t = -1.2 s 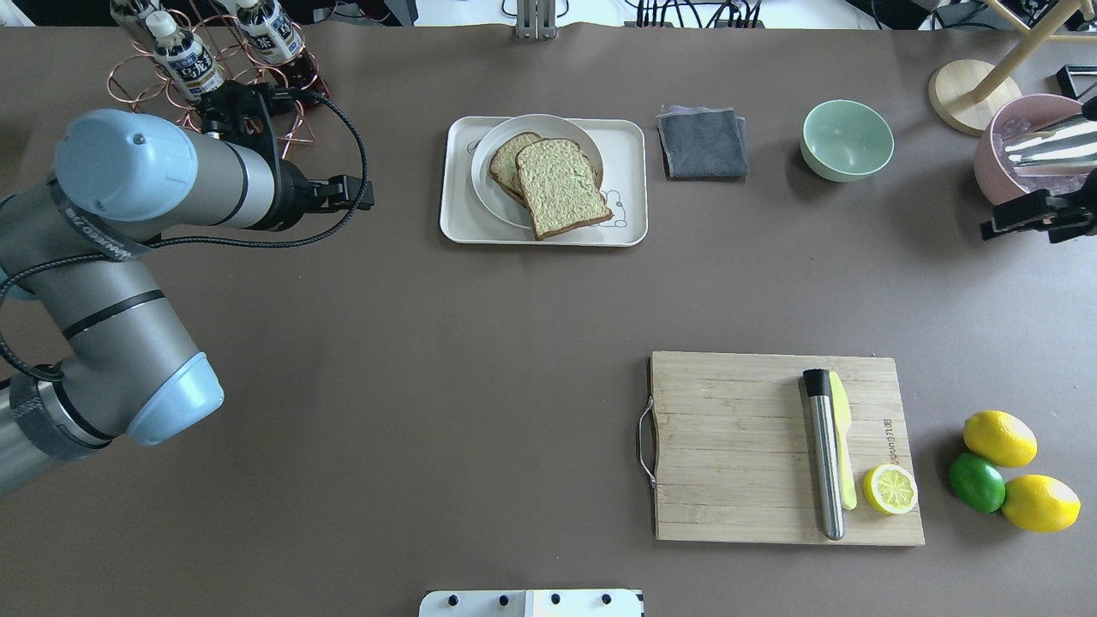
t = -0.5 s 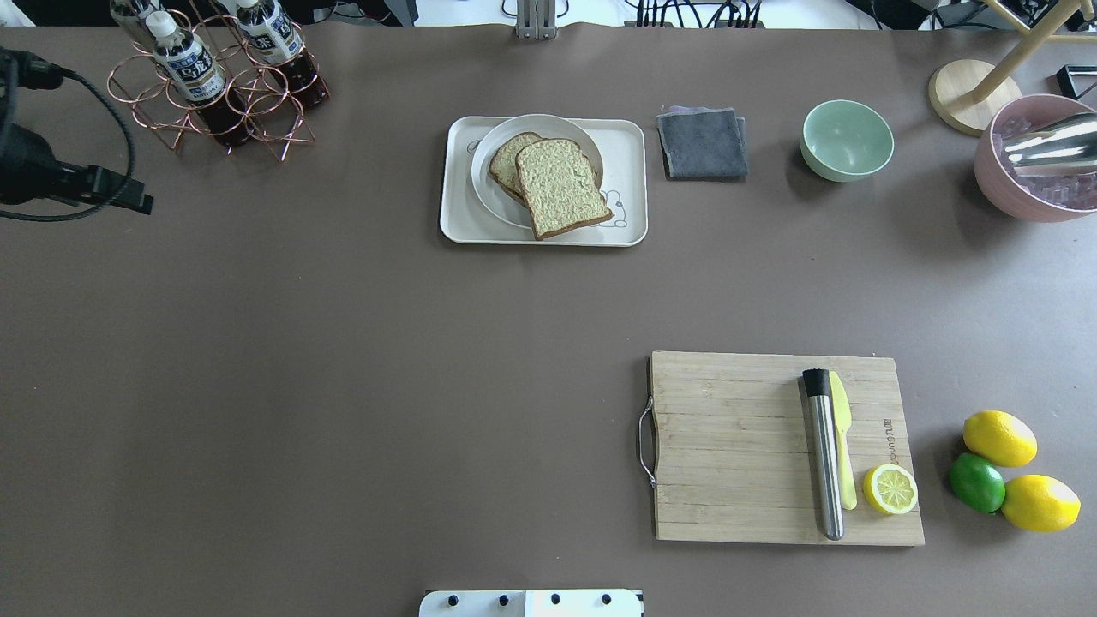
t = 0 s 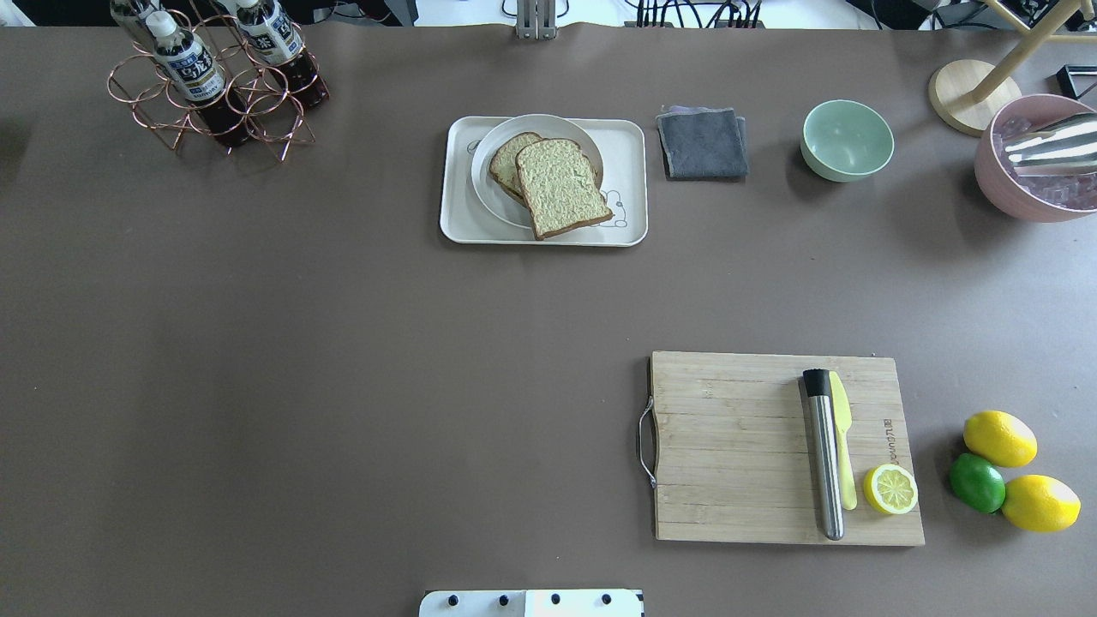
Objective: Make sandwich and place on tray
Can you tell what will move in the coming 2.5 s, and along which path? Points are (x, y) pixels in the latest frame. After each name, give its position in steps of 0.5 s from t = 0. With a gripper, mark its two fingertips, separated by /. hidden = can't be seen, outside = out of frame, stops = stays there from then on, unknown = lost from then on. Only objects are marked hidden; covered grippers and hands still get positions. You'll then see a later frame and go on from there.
robot's left gripper: outside/(11, 189) outside outside outside stops

